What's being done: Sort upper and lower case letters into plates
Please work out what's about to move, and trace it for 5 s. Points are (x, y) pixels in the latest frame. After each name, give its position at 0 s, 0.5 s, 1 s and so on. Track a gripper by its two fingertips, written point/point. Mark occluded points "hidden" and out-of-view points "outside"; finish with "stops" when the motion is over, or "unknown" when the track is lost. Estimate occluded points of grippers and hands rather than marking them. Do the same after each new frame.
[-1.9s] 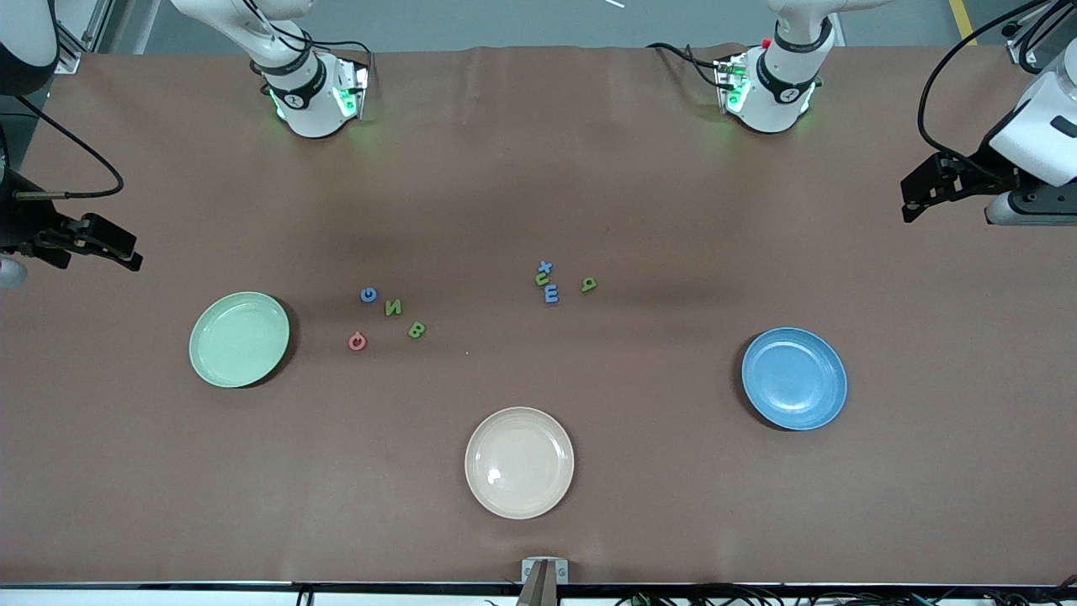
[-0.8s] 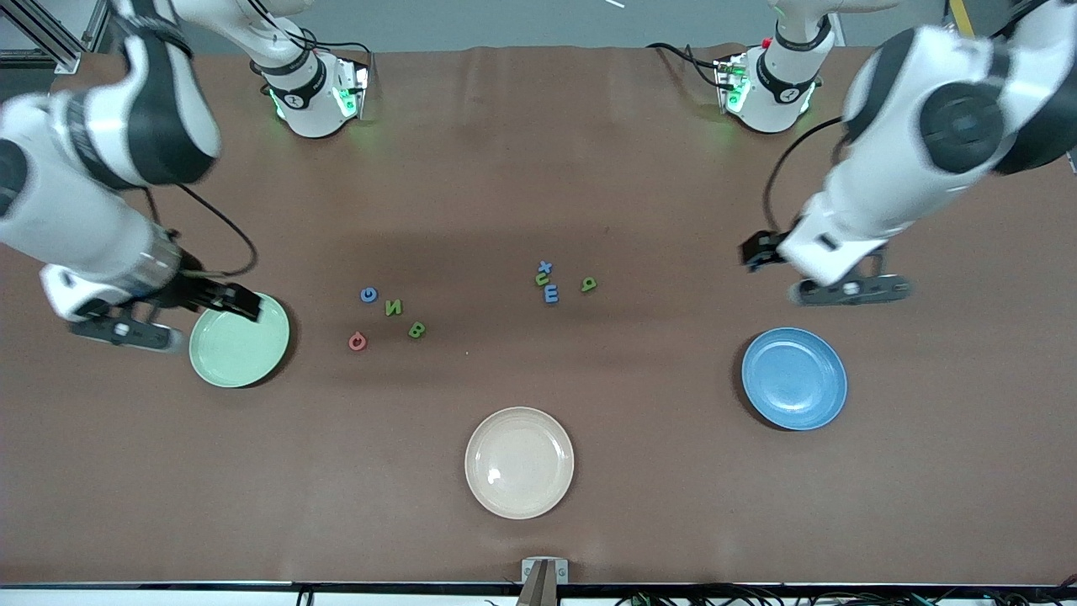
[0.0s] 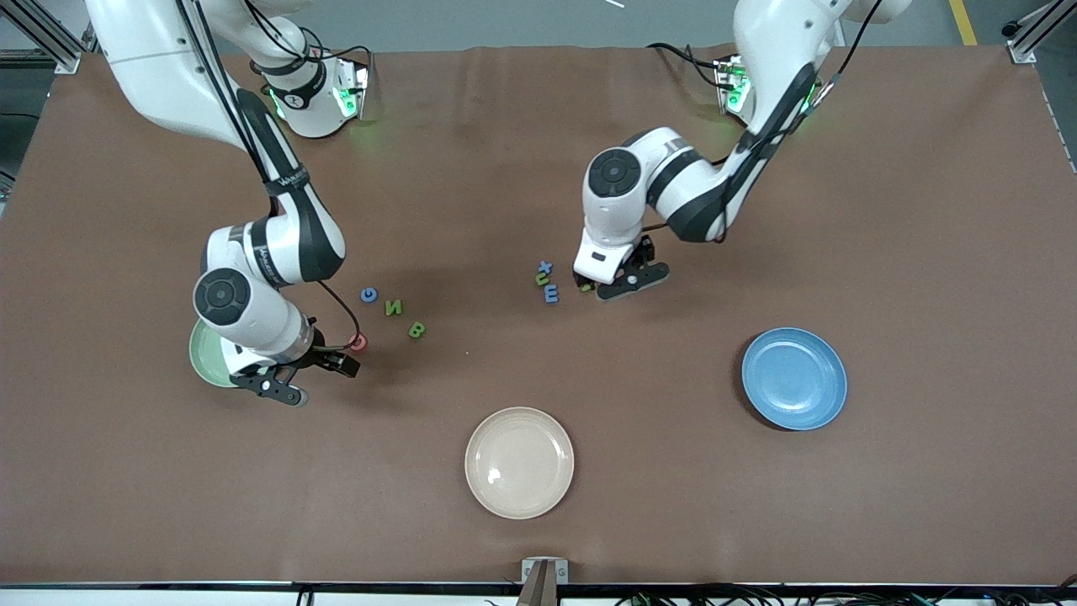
red letter Q: (357, 342) (357, 342) hidden hidden (357, 342) (357, 342) (357, 342) (271, 337) (204, 334) (222, 337) (227, 338)
green letter p: (589, 284) hidden hidden hidden hidden hidden (789, 384) stops
robot's left gripper: (592, 285)/(632, 270) (570, 292)/(602, 276) (574, 292)/(589, 283) (612, 325)/(626, 315) (759, 375)/(775, 366) (776, 383)/(798, 370) (665, 363)/(707, 351) (555, 320)/(587, 314) (539, 306)/(567, 302) (540, 302)/(563, 299) (559, 311)/(571, 308)
robot's right gripper: (308, 357)/(350, 372) (330, 342)/(368, 359) (339, 331)/(375, 349) (344, 331)/(371, 345) (349, 333)/(370, 343) (351, 335)/(367, 343) (351, 337)/(365, 344) (253, 331)/(271, 333) (193, 332)/(210, 331) (216, 335)/(233, 334) (210, 336)/(242, 333)

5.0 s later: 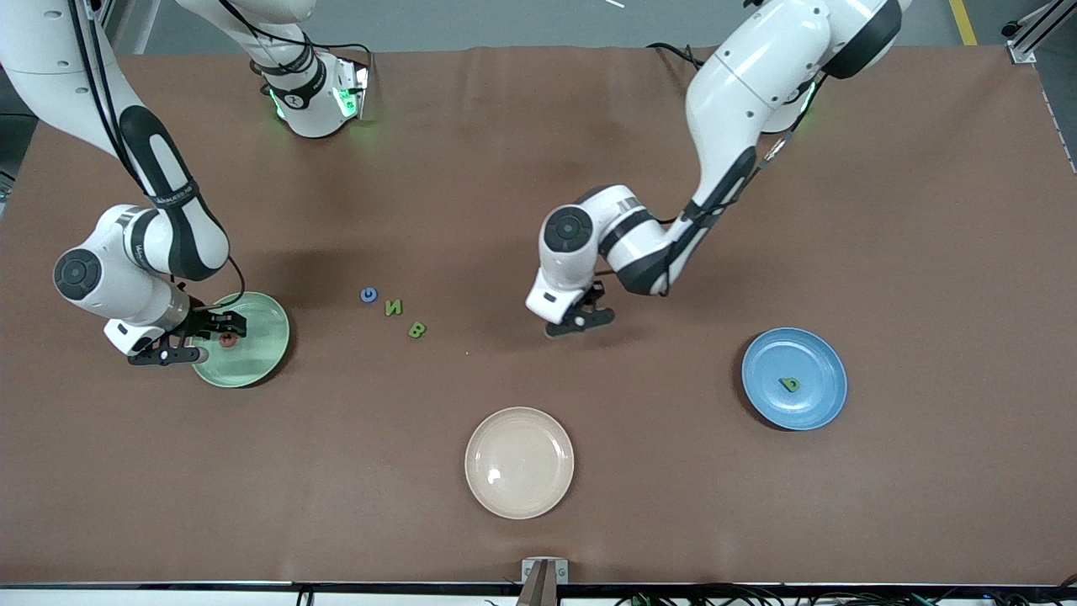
robot's left gripper: (562, 315)/(574, 312) (689, 380)/(702, 375) (775, 380)/(788, 375) (741, 369)/(780, 356) (611, 317)/(653, 303) (534, 281)/(571, 272) (528, 285)/(560, 277) (530, 282)/(554, 276) (537, 286)/(549, 283) (601, 343)/(614, 339) (737, 388)/(750, 383)
robot's right gripper: (210, 335)/(243, 333) (233, 328)/(277, 324) (288, 323)/(332, 319) (361, 300)/(404, 299) (355, 293)/(397, 292) (344, 293)/(386, 292) (349, 294)/(382, 293) (352, 291)/(382, 290) (354, 292)/(381, 291) (356, 294)/(380, 293) (362, 296)/(377, 296)

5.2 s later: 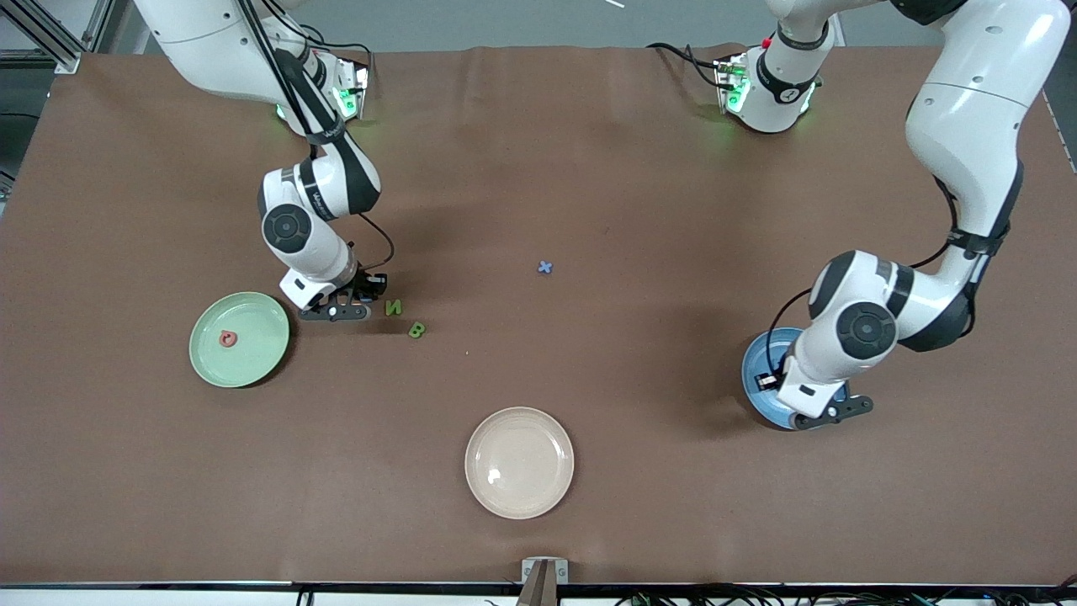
robot's left gripper: (770, 387)/(784, 383) (754, 377)/(789, 367) (623, 325)/(666, 308) (536, 277)/(571, 257) (527, 278)/(553, 255) (533, 279)/(553, 259) (536, 273)/(545, 264) (568, 301)/(579, 291) (706, 367)/(720, 360) (793, 378)/(810, 374) (821, 398)/(874, 392)
robot's right gripper: (359, 296)/(374, 295) (287, 299)/(303, 296) (230, 311)/(246, 307) (241, 314)/(256, 311) (226, 316)/(263, 308) (287, 300)/(331, 301) (347, 315)/(391, 311) (361, 319)/(402, 314) (372, 312)/(402, 308) (378, 311)/(400, 308) (376, 307)/(391, 305)

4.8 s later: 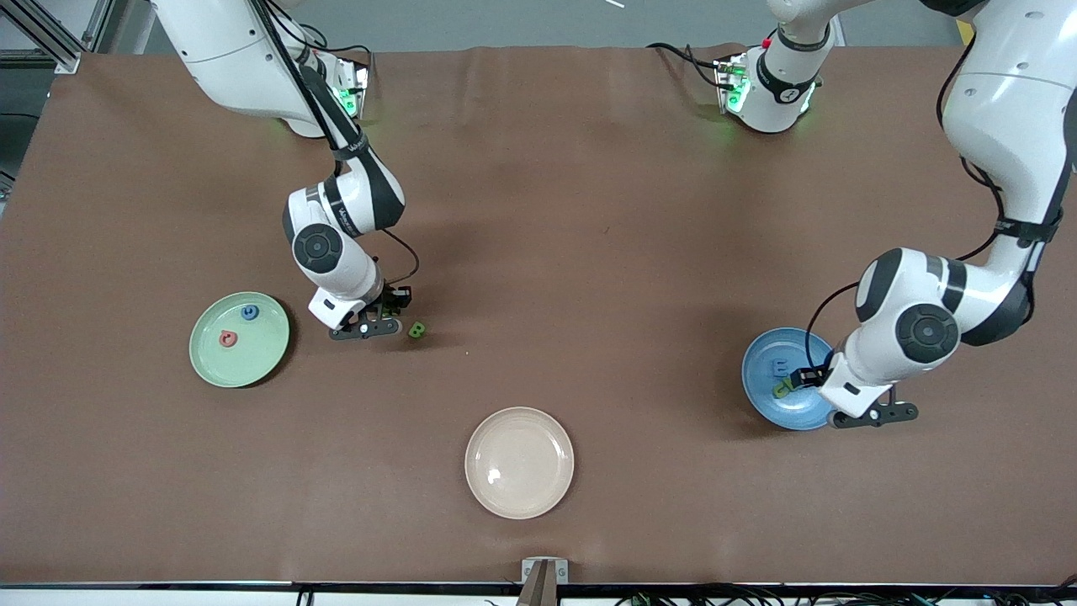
green letter N: (392, 306) hidden hidden hidden (262, 333) stops
robot's left gripper: (803, 386)/(841, 381) (851, 378)/(914, 371) (865, 303)/(940, 302) (905, 247)/(981, 245) (881, 232)/(953, 232) (880, 235)/(952, 236) (884, 236)/(956, 236) (881, 233)/(953, 233) (881, 225)/(952, 224) (879, 232)/(950, 231) (879, 237)/(950, 237)
robot's right gripper: (382, 311)/(397, 309) (312, 305)/(328, 303) (213, 323)/(229, 320) (234, 341)/(249, 338) (255, 337)/(269, 334) (244, 335)/(280, 328) (304, 309)/(349, 314) (377, 312)/(412, 336) (386, 328)/(417, 351) (404, 326)/(427, 342) (412, 330)/(424, 338)

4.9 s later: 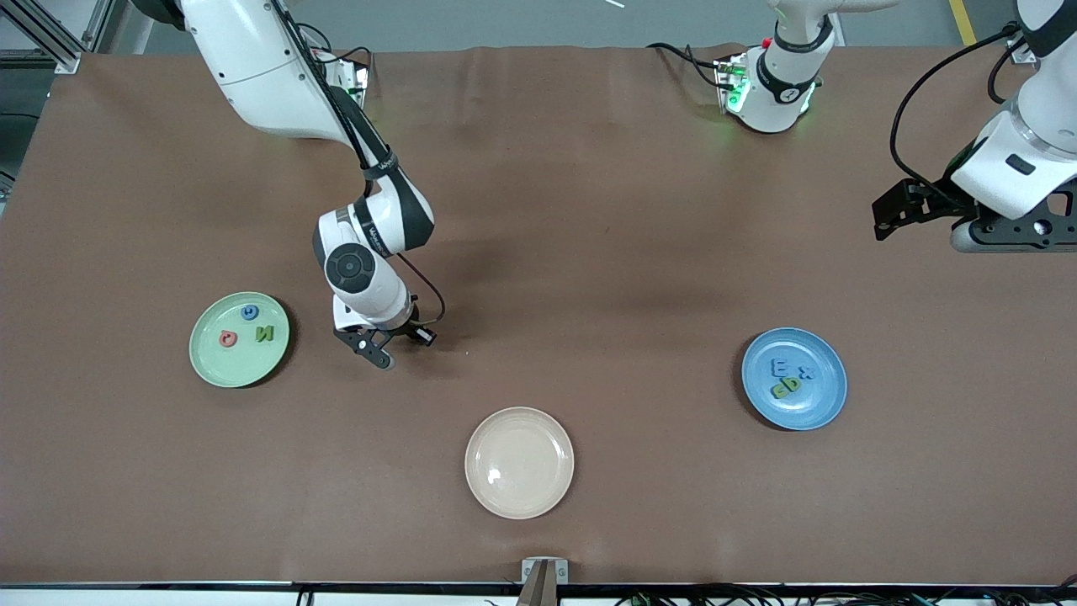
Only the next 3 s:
robot's right gripper: (410, 330)/(424, 339) (415, 327)/(425, 333) (321, 330)/(333, 333) (211, 350)/(223, 350) (227, 362)/(239, 362) (225, 355)/(247, 354) (155, 298)/(204, 295)

